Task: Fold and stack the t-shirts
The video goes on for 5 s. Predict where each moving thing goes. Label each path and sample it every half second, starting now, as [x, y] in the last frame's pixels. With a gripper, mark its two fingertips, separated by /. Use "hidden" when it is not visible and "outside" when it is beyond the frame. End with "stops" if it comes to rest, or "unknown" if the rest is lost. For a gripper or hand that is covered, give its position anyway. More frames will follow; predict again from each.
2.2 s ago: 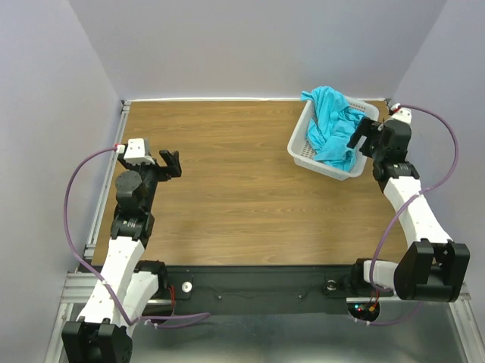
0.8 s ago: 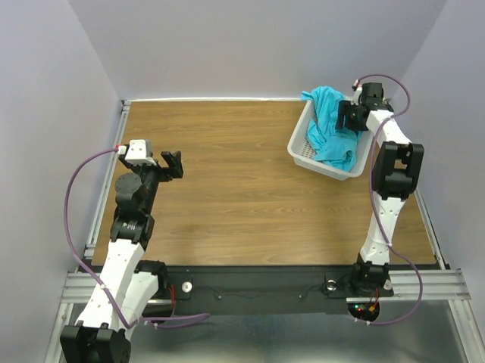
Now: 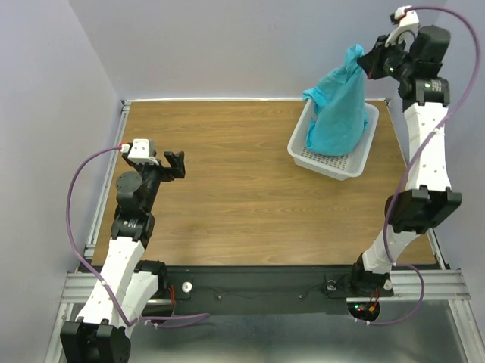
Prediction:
turquoise t-shirt: [337, 109] [321, 104] [315, 102] [295, 134] [272, 160] [255, 166] [249, 172] stops
white perforated plastic basket: [333, 135] [333, 135] [333, 135] [333, 135] [333, 135] [333, 135] [333, 135] [333, 135] [333, 135] [336, 135] [355, 135]
left gripper: [167, 152]/[182, 153] [172, 156]/[193, 155] [213, 120]/[235, 138] [197, 135]/[223, 148] [171, 151]/[200, 159] [157, 157]/[188, 162] [156, 160]/[187, 164] [165, 159]/[195, 166] stops
right gripper: [358, 60]/[361, 64] [350, 38]/[353, 42] [345, 34]/[348, 38] [322, 51]/[324, 55] [292, 88]/[294, 92] [266, 129]/[269, 133] [268, 166]/[282, 174] [304, 148]/[319, 153] [298, 138]/[313, 139] [282, 134]/[293, 136] [309, 143]/[317, 144]

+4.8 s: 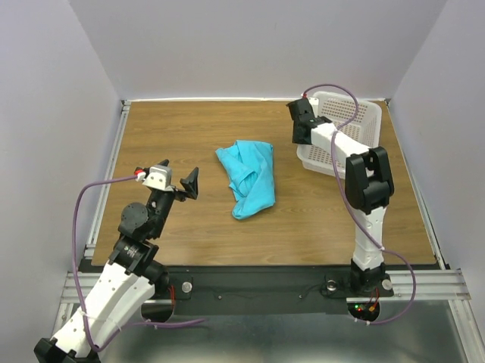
white perforated plastic basket: [340, 135] [373, 136] [381, 132] [380, 128] stops
left gripper: [168, 160]/[198, 168] [168, 160]/[197, 168] [168, 160]/[198, 169] [173, 160]/[201, 169] [213, 160]/[229, 174] [245, 149]/[250, 169] [256, 163]/[253, 180] [254, 173]/[251, 179] [250, 162]/[248, 167] [230, 138]/[231, 154] [227, 133]/[227, 152]
right gripper: [294, 141]/[302, 143] [329, 145]/[336, 147] [345, 151]/[351, 151] [337, 148]/[349, 147] [314, 156]/[332, 164] [305, 175]/[325, 183] [303, 185]/[324, 192] [304, 185]/[325, 192] [303, 187]/[325, 194] [287, 180]/[309, 184] [246, 185]/[267, 187]

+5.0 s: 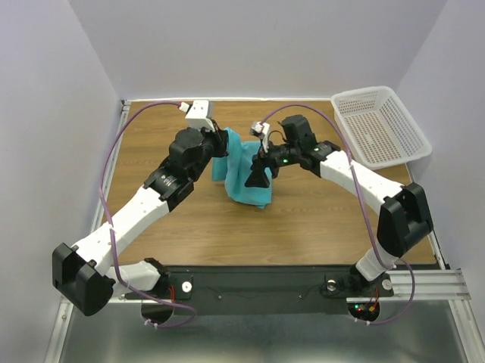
turquoise t-shirt: [242, 169] [236, 166] [235, 166] [235, 165] [250, 153] [267, 142] [244, 167] [216, 203] [212, 206] stops
left gripper: [227, 133]/[227, 152] [222, 130]/[221, 150] [216, 131]/[215, 151] [205, 134]/[204, 155] [205, 144]/[204, 160] [228, 165]/[229, 168] [213, 183]/[213, 186] [173, 200]/[173, 205] [170, 191]/[175, 201] [199, 157]/[212, 179] [217, 155]/[214, 180]
right gripper: [246, 185]/[267, 187] [247, 185]/[264, 188] [255, 178]/[267, 181] [264, 145]/[270, 149] [285, 96]/[287, 101] [278, 73]/[281, 78] [229, 108]/[235, 113] [200, 161]/[210, 165] [258, 146]/[267, 150] [258, 156]/[268, 157] [258, 154]/[268, 154]

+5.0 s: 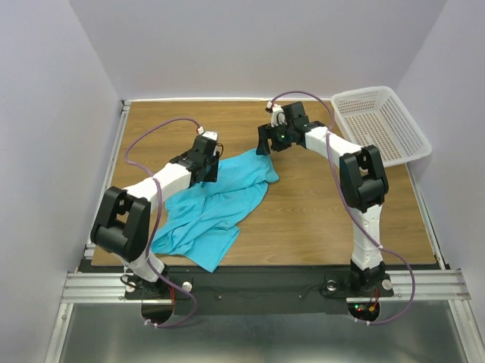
turquoise t-shirt: [212, 206] [212, 206] [211, 205] [220, 197] [237, 184] [244, 170] [240, 165] [239, 164] [239, 164] [240, 163] [252, 158]
left gripper: [217, 155]/[214, 180] [213, 175]/[210, 183] [204, 167]/[202, 173] [189, 152]/[187, 158] [183, 138]/[182, 143] [176, 127]/[174, 131] [169, 100]/[171, 118] [167, 112]/[178, 135] [194, 147]/[210, 169] [225, 172]/[236, 197] [237, 174]/[246, 200]
right gripper: [258, 154]/[268, 154] [258, 154]/[268, 154] [258, 156]/[268, 156] [275, 149]/[279, 151] [299, 140]/[302, 143] [310, 128]/[313, 132] [304, 122]/[312, 125] [301, 129]/[311, 135] [304, 139]/[312, 145] [311, 138]/[315, 141] [315, 103]/[318, 106]

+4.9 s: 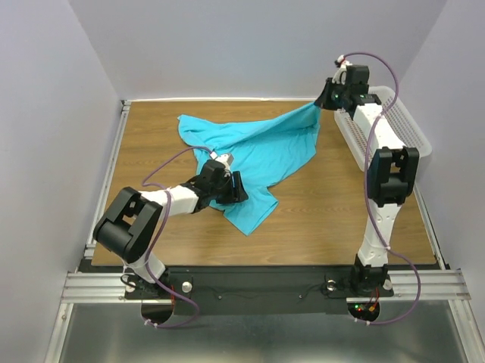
turquoise t-shirt: [252, 158] [252, 160] [249, 165] [247, 165] [247, 165] [247, 165] [247, 165] [247, 165] [245, 165] [242, 165] [241, 165]
left gripper: [237, 172]/[246, 198] [232, 181]/[241, 209] [225, 184]/[235, 212] [203, 161]/[219, 180] [185, 158]/[203, 177] [189, 163]/[208, 181] stops
right gripper: [315, 103]/[318, 106] [312, 101]/[315, 105] [311, 119]/[319, 126] [310, 162]/[323, 161] [312, 164]/[319, 164] [295, 140]/[302, 141] [304, 158]/[314, 157] [309, 164]/[318, 163] [306, 150]/[311, 152] [260, 154]/[271, 152] [285, 158]/[295, 157]

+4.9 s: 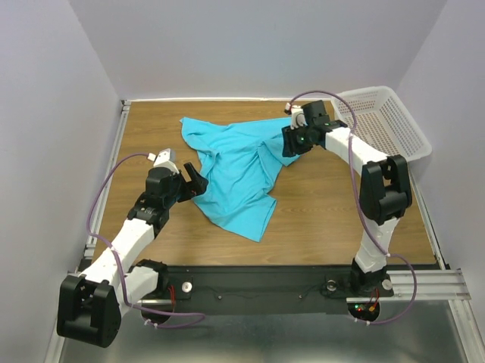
turquoise t-shirt: [241, 165] [241, 165] [239, 165] [240, 165] [240, 165] [240, 165] [240, 165] [245, 165] [250, 165] [254, 166] [257, 167]
left gripper: [187, 163]/[207, 181] [187, 163]/[208, 181] [187, 163]/[208, 181] [188, 164]/[208, 183] [189, 164]/[209, 183] [189, 165]/[209, 184] [189, 165]/[209, 184] [188, 164]/[207, 183] [187, 166]/[204, 186] [189, 170]/[203, 194] [192, 183]/[199, 196]
right gripper: [285, 155]/[295, 154] [286, 168]/[295, 166] [283, 159]/[287, 158] [285, 130]/[297, 133] [286, 125]/[298, 128] [286, 127]/[297, 129] [286, 129]/[291, 130] [305, 151]/[310, 154] [326, 174]/[329, 177] [341, 188]/[344, 192] [350, 191]/[353, 194]

